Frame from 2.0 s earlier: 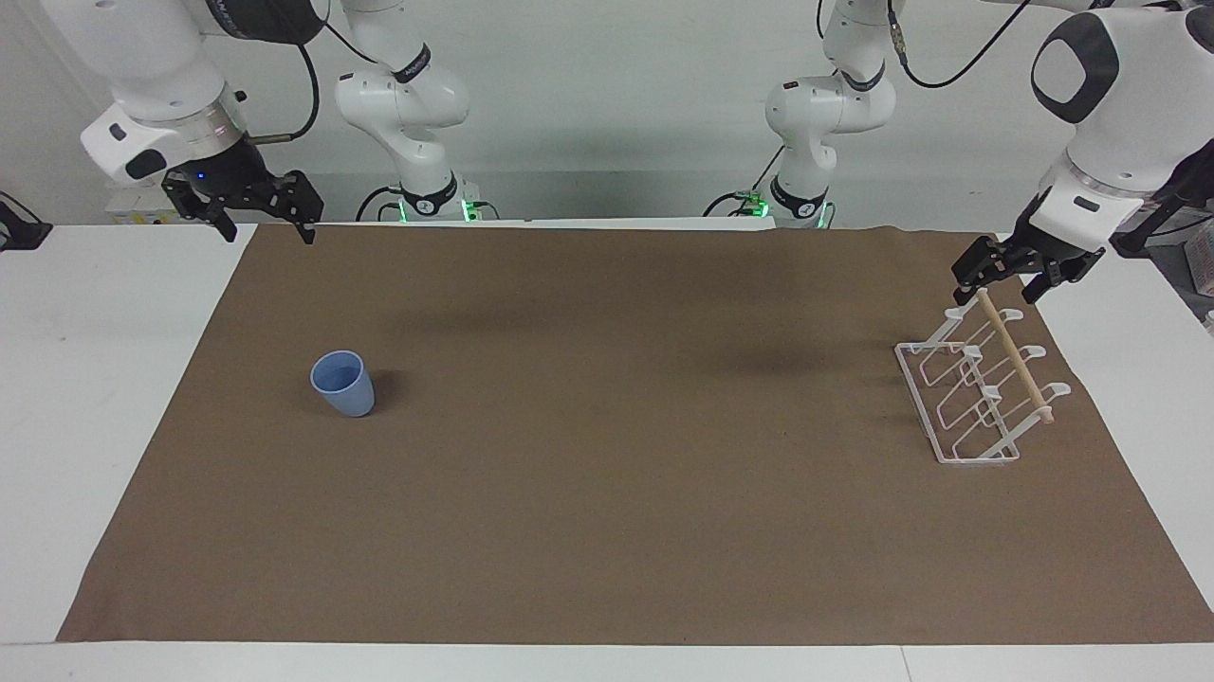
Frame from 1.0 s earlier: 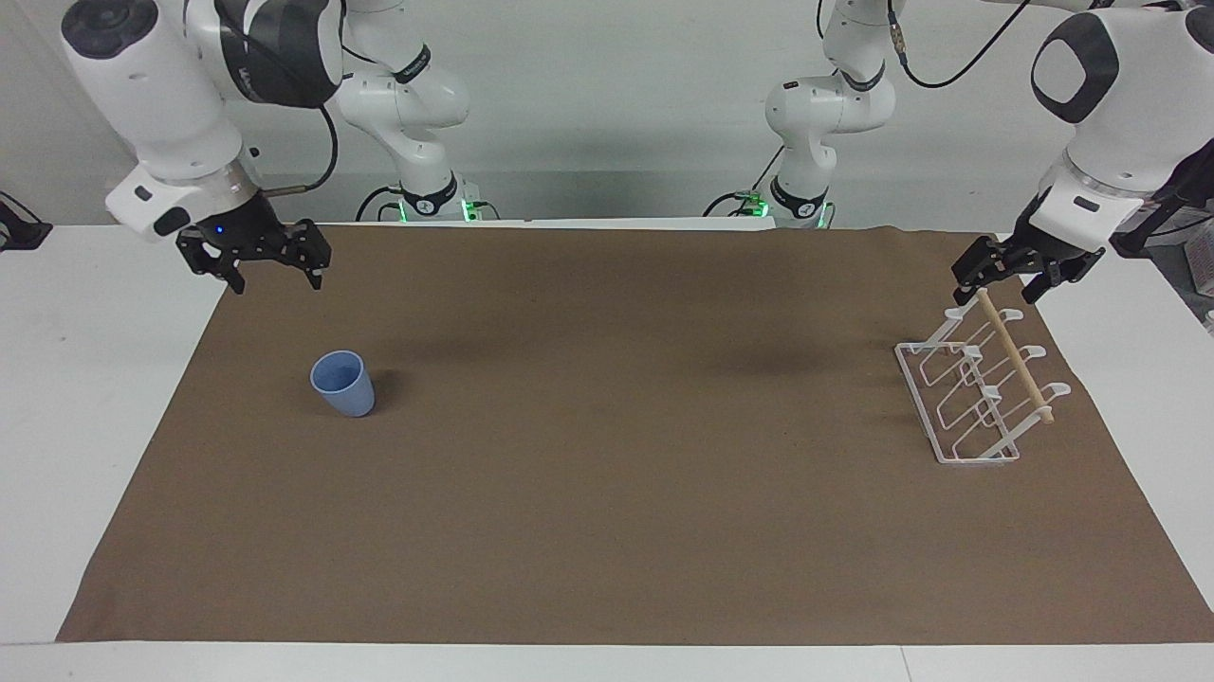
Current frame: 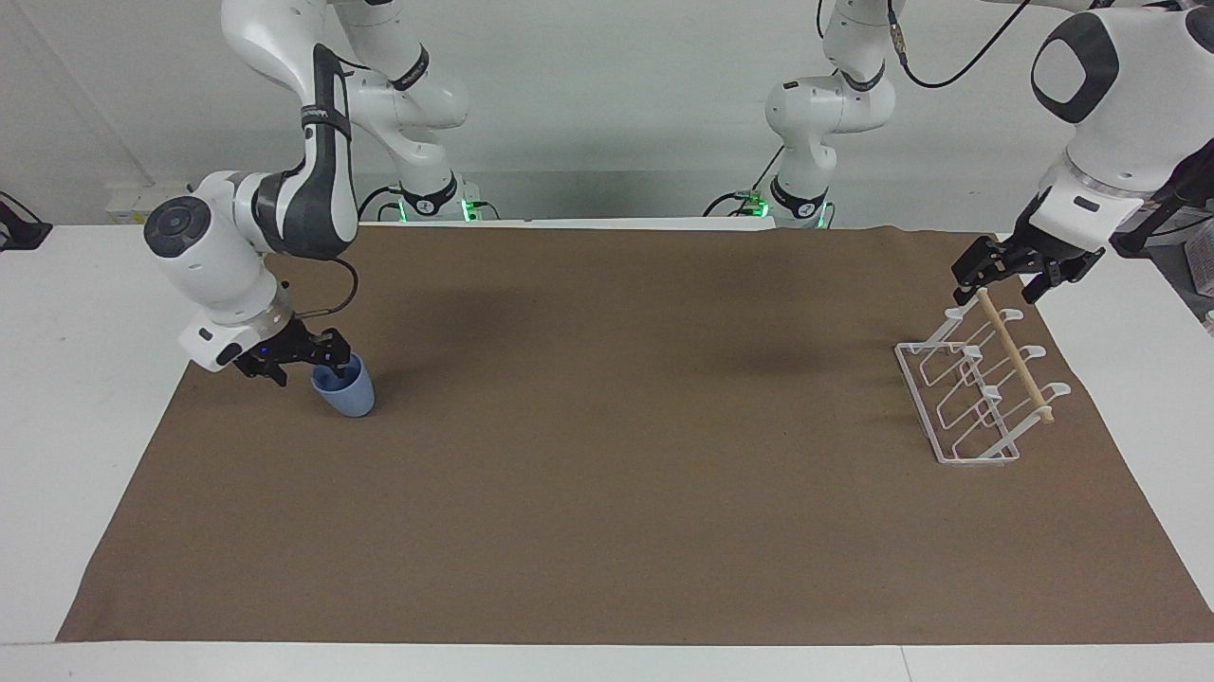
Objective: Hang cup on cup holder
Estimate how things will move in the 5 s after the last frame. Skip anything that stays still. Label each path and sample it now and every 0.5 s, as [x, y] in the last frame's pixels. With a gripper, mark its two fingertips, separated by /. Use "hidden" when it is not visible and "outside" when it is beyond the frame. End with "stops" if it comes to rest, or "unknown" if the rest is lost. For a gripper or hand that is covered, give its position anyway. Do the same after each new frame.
blue plastic cup: [343, 383] [343, 383] [345, 383] [391, 362] [510, 322] [612, 283] [650, 267] stops
robot's left gripper: [963, 299]/[1028, 296] [963, 299]/[1028, 296] [963, 299]/[1028, 296] [963, 298]/[1027, 296] [930, 283]/[994, 284] [924, 265]/[986, 261] [866, 292]/[904, 266] [785, 295]/[790, 254] [726, 300]/[708, 253] [701, 290]/[682, 243] [689, 304]/[665, 259]
robot's right gripper: [287, 381]/[340, 373] [308, 388]/[343, 382] [326, 388]/[329, 387] [348, 371]/[350, 370] [500, 332]/[502, 331] [597, 290]/[599, 289] [630, 276]/[632, 275] [640, 278]/[641, 277] stops

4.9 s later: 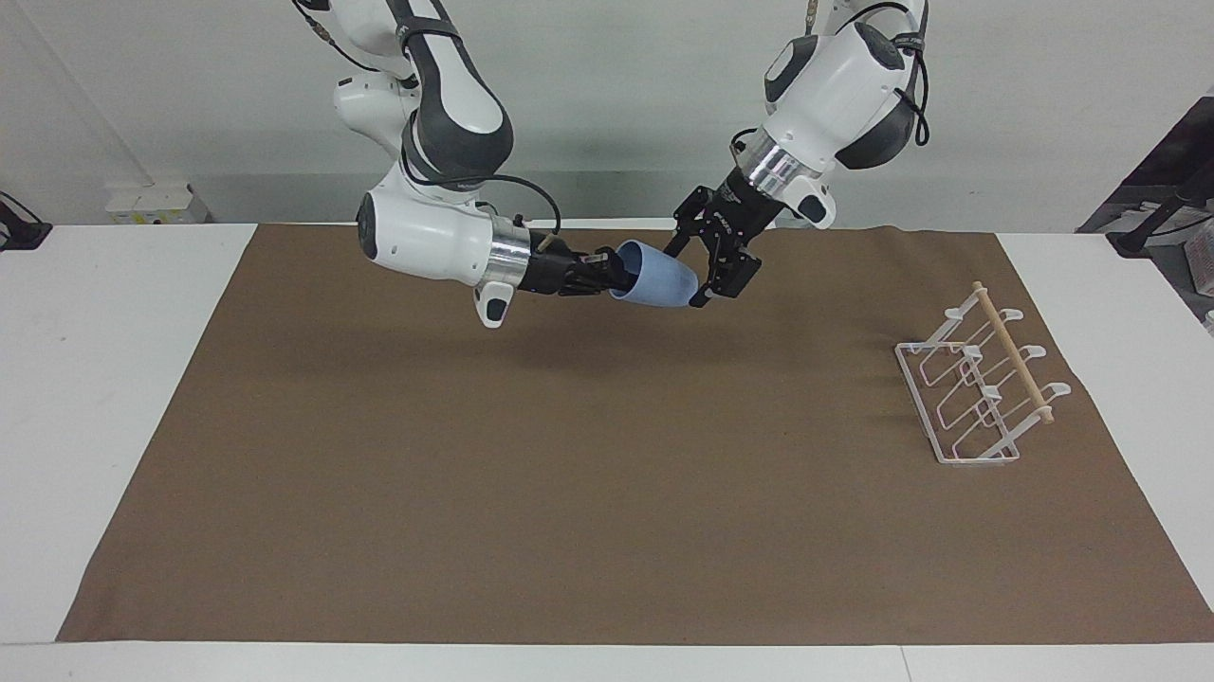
blue plastic cup: [654, 275] [656, 272] [657, 271] [686, 279] [784, 299] [949, 303] [1021, 340] [1030, 359] [1020, 366] [1014, 380] [1011, 394]
robot's left gripper: [694, 303]/[669, 258] [659, 307]/[640, 262] [657, 306]/[641, 270] [676, 310]/[661, 272] [802, 329]/[788, 294] [971, 328]/[950, 294] [1042, 366]/[1031, 325] [1047, 388]/[1041, 342] [1039, 395]/[1034, 348] [1029, 409]/[1026, 363] [1031, 422]/[1029, 377]
robot's right gripper: [636, 284]/[637, 283] [638, 281]/[640, 280] [638, 280]/[641, 278] [541, 317]/[573, 302] [369, 332]/[431, 324] [246, 245]/[317, 251] [247, 228]/[319, 233] stops

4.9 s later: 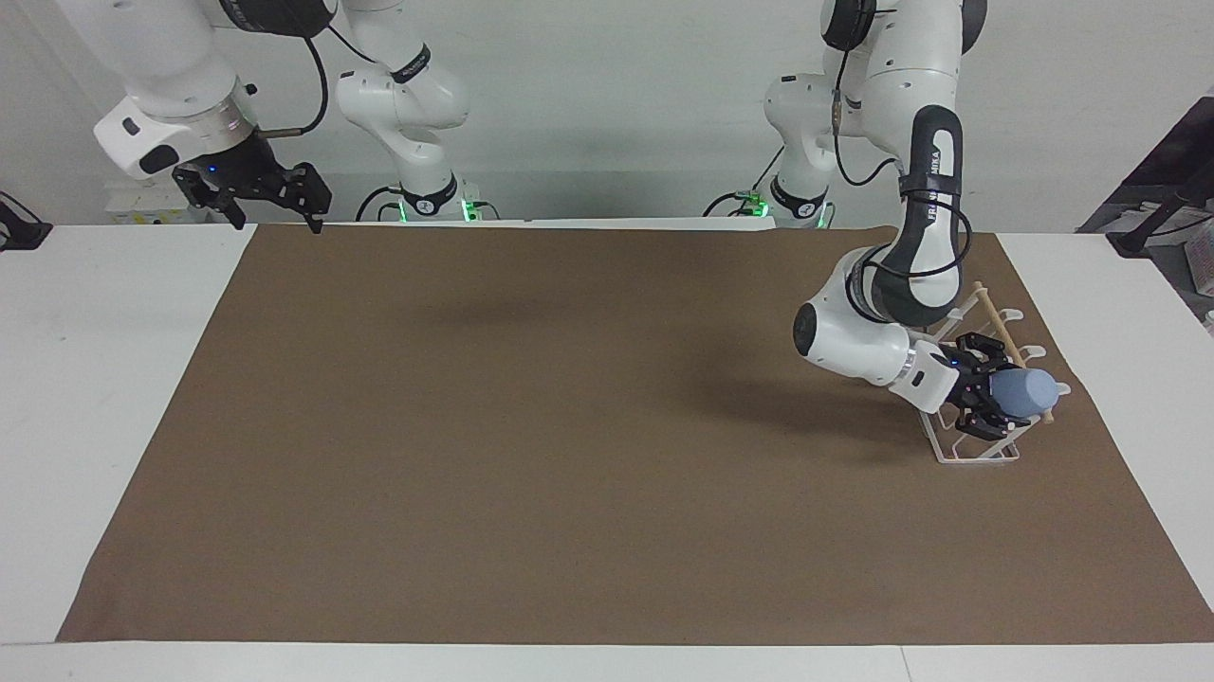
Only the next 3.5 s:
blue plastic cup: [1013, 392] [1002, 403] [978, 409] stops
robot's left gripper: [1030, 421]/[1029, 376] [1026, 428]/[1025, 382] [1021, 428]/[1020, 371] [1020, 412]/[1028, 351] [989, 390]/[1008, 335] [949, 373]/[985, 330] [964, 325]/[1022, 309] [966, 294]/[1033, 289]

